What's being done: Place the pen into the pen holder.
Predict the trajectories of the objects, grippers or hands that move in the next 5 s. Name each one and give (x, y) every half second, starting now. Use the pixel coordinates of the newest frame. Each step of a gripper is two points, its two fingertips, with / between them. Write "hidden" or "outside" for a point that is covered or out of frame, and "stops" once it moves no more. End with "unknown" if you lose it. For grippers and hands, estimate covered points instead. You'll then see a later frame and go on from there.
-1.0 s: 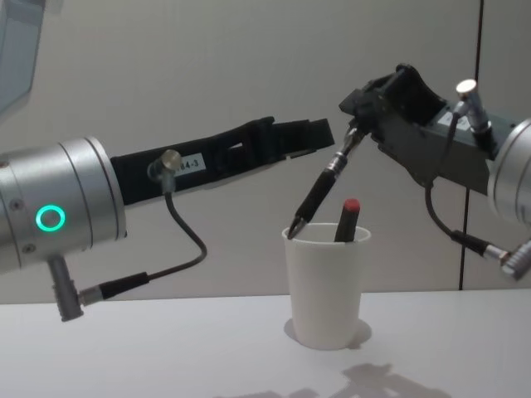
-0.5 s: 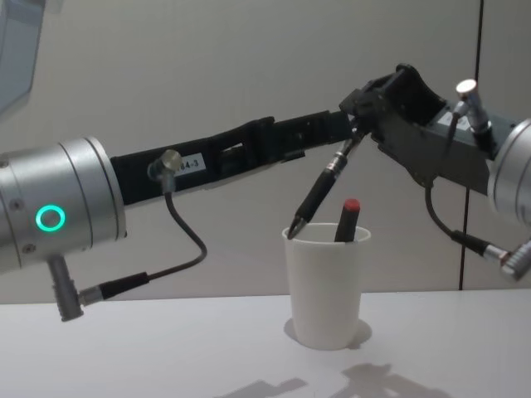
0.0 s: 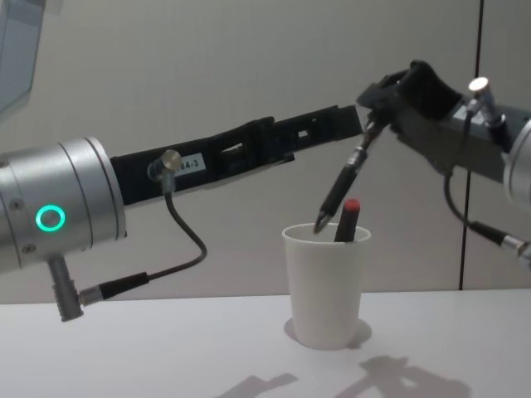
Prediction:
black ballpoint pen: (357, 158) (384, 122) (380, 93) (370, 108) (359, 133) (348, 158) (333, 202) (321, 266) (319, 279) stops
left gripper: (356, 121)/(287, 148) (356, 121)/(287, 148) (356, 121)/(287, 148) (356, 121)/(287, 148) (356, 121)/(287, 148) (356, 121)/(287, 148) (356, 121)/(287, 148) (356, 121)/(287, 148) (356, 121)/(287, 148) (356, 121)/(287, 148) (350, 133)/(280, 156)
right gripper: (367, 97)/(377, 111) (389, 60)/(400, 72) (377, 33)/(388, 41) (361, 51)/(373, 57) (347, 79)/(360, 84) (334, 108)/(347, 110) (320, 146)/(334, 146) (298, 159)/(339, 151) (293, 147)/(358, 139) (329, 96)/(397, 101) (352, 100)/(422, 104)

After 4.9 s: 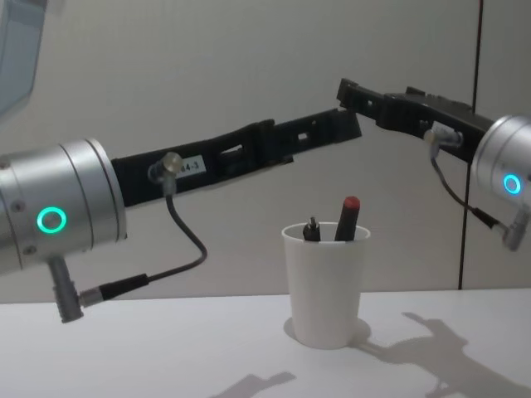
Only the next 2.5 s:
left gripper: (355, 124)/(286, 150) (327, 173)/(254, 178) (295, 198)/(218, 184) (266, 208)/(188, 180) (264, 207)/(185, 177) (263, 206)/(184, 177)
right gripper: (345, 91)/(414, 97) (381, 134)/(452, 134) (423, 180)/(496, 173) (459, 218)/(529, 205) stops

